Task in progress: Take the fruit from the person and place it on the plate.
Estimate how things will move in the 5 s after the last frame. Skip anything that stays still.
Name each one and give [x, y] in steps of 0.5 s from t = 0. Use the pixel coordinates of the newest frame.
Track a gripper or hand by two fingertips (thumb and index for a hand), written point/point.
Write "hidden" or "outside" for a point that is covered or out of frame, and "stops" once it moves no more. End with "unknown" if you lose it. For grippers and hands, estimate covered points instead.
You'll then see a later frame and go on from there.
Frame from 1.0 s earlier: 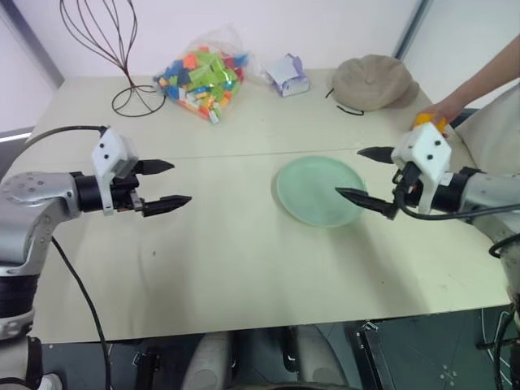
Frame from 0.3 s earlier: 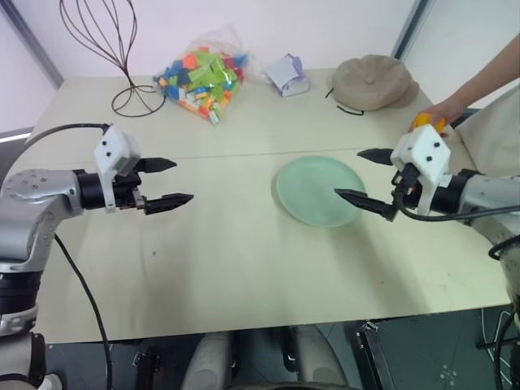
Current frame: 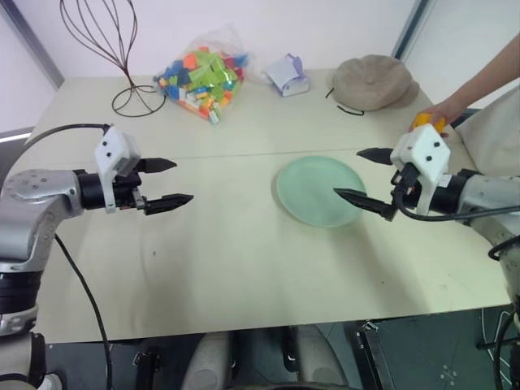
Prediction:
yellow-orange toy fruit: [428, 125] [408, 115] [188, 83] [184, 87] [179, 91] [175, 91] [177, 93] [214, 109] [259, 130] [304, 151] [305, 186]
left gripper: [177, 164]/[194, 196] [178, 163]/[194, 195] [181, 157]/[200, 188] [163, 122]/[194, 154] [145, 87]/[188, 119] [151, 78]/[193, 110] [160, 91]/[192, 107] [199, 106]/[224, 124] [248, 125]/[264, 145] [296, 144]/[305, 166] [301, 176]/[305, 198]
right gripper: [356, 153]/[333, 188] [356, 153]/[332, 188] [353, 145]/[329, 180] [349, 145]/[325, 180] [344, 145]/[320, 180] [344, 144]/[320, 180] [344, 144]/[319, 180] [355, 150]/[329, 187] [369, 158]/[342, 194] [383, 167]/[354, 202] [383, 175]/[353, 210]
person's hand: [431, 122]/[410, 127] [409, 106]/[395, 124] [184, 68]/[195, 80] [178, 73]/[191, 83] [173, 78]/[187, 86] [170, 79]/[185, 86] [171, 81]/[186, 88] [249, 100]/[257, 102] [348, 123]/[344, 119] [446, 146]/[431, 136] [446, 147]/[431, 138]

